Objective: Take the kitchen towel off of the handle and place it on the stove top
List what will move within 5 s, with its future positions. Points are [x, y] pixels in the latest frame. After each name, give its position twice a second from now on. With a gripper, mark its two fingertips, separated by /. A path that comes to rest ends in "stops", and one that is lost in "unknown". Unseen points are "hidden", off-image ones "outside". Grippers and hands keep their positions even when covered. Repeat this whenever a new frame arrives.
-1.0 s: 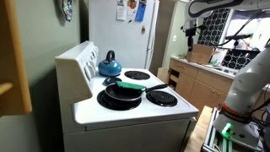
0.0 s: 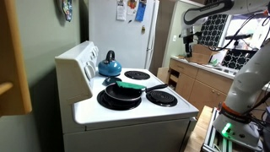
gripper: [191, 57]/[189, 57] [189, 73]/[185, 72] [188, 73]/[183, 73] [184, 84]/[177, 84] [183, 84]/[175, 83] [182, 90]/[173, 90] [179, 94]/[169, 93] [178, 96]/[169, 96] [174, 97]/[170, 96] [169, 91]/[169, 91] [170, 81]/[169, 81]

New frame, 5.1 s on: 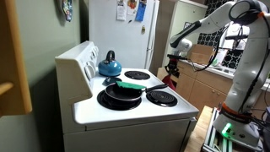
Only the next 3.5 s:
red kitchen towel: [167, 85] [165, 75] [163, 73] [152, 66] [157, 75] [158, 77] stops
gripper: [169, 78]/[169, 78] [167, 67]/[167, 67] [165, 65]/[164, 65] [159, 55]/[159, 54] [160, 65]/[159, 64] [160, 68]/[155, 65] [162, 63]/[154, 59] [165, 60]/[157, 57]

